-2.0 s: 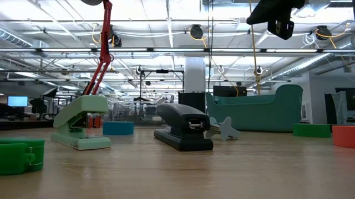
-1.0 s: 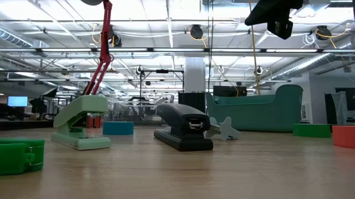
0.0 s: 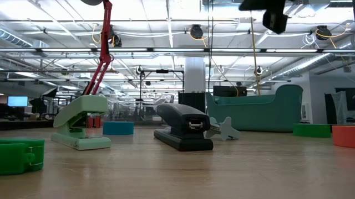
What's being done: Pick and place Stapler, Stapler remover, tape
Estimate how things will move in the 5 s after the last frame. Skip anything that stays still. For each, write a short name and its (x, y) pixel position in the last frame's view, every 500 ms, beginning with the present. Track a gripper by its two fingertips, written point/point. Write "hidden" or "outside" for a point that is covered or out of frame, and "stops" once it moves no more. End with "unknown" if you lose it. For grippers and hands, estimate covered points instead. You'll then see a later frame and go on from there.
yellow staple remover: hidden hidden (177, 8) (190, 20) (204, 13) (211, 6) (211, 6) (211, 8) (212, 10) (212, 9) (210, 13)
robot's left gripper: outside outside (164, 9)/(164, 2) (190, 23)/(189, 16) (202, 13)/(202, 5) (207, 7)/outside (207, 8)/outside (208, 10)/(207, 2) (208, 12)/(208, 3) (210, 10)/(209, 1) (208, 15)/(208, 1)
robot's right gripper: (239, 7)/(239, 7) outside (220, 4)/(220, 16) outside/(214, 7) (217, 7)/(215, 21) (217, 5)/(215, 19) outside/(212, 5) outside/(209, 10) outside/(211, 14) (214, 1)/(212, 12) (212, 7)/(211, 15)

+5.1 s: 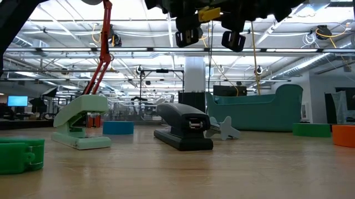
yellow staple remover: (210, 14) (217, 41) (225, 68) (234, 92) hidden hidden hidden hidden hidden hidden hidden
robot's left gripper: (207, 18)/(206, 2) (189, 15)/outside (175, 2)/outside outside outside outside outside outside outside (166, 33)/(170, 22) (129, 88)/(132, 81)
robot's right gripper: (211, 9)/(210, 17) (208, 27)/(208, 34) (221, 67)/(224, 69) (234, 90)/(237, 91) (233, 111)/(236, 111) (242, 121)/(245, 121) (242, 124)/(246, 124) (238, 117)/(243, 118) (236, 78)/(241, 81) (242, 45)/(245, 51) (245, 35)/(247, 41)

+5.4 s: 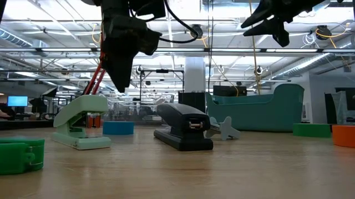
robot's left gripper: (122, 92)/(126, 87) (98, 86)/(99, 78) (22, 53)/outside outside outside outside outside outside outside outside outside
robot's right gripper: (242, 29)/(244, 35) (241, 25)/(243, 32) (242, 22)/(244, 29) (236, 35)/(238, 42) (232, 31)/(234, 39) (230, 27)/(232, 35) (231, 25)/(233, 33) (230, 26)/(233, 34) (230, 26)/(233, 34) (230, 25)/(233, 33) (226, 8)/(227, 17)

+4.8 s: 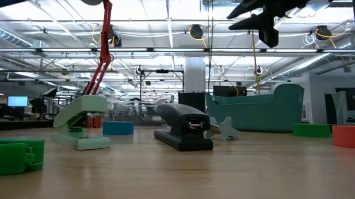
blue staple remover: hidden hidden hidden (229, 8) (228, 9) (228, 10) (231, 11) (232, 10) (233, 9) (233, 8) (224, 39)
robot's left gripper: outside outside (189, 6)/outside (217, 10)/(217, 0) (211, 13)/(211, 3) (218, 13)/(219, 3) (220, 14)/(221, 5) (220, 15)/(221, 6) (222, 13)/(223, 4) (213, 16)/(214, 1) (160, 36)/(160, 23)
robot's right gripper: (228, 18)/(230, 27) outside (241, 2)/(240, 14) (243, 6)/(242, 29) outside/(231, 21) outside/(229, 20) outside/(227, 15) outside/(227, 13) outside/(228, 12) (230, 1)/(229, 11) (219, 37)/(220, 43)

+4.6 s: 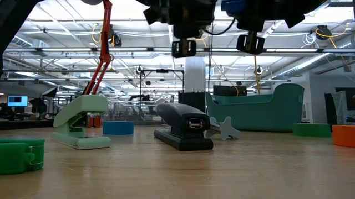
blue staple remover: (233, 6) (221, 48) (236, 81) hidden hidden hidden hidden hidden hidden hidden hidden
robot's left gripper: (205, 21)/(206, 4) (161, 36)/(161, 26) (163, 27)/(163, 18) (187, 25)/(189, 16) (189, 23)/(191, 14) (189, 22)/(191, 13) (190, 21)/(192, 12) (196, 19)/(198, 10) (197, 21)/(199, 13) stops
robot's right gripper: (230, 1)/(229, 10) (218, 48)/(220, 53) (234, 79)/(237, 80) (234, 104)/(237, 104) (233, 110)/(236, 110) (230, 109)/(233, 109) (235, 115)/(238, 115) (241, 122)/(245, 122) stops

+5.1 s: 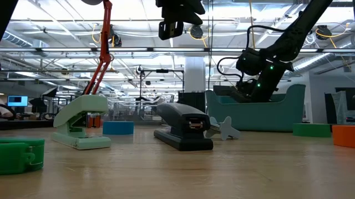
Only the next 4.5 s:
robot's left gripper: (200, 21)/(202, 13) (200, 22)/(202, 14) (197, 8)/outside (180, 3)/outside (169, 8)/(168, 1) (165, 13)/(164, 6) (162, 16)/(161, 9) (163, 15)/(162, 9) (160, 8)/(158, 1) (152, 31)/(150, 23)
robot's right gripper: (241, 124)/(248, 124) (232, 106)/(239, 109) (229, 44)/(231, 55) outside outside outside (307, 47)/(306, 59) (251, 90)/(252, 96) (227, 109)/(228, 116) (218, 104)/(220, 113)

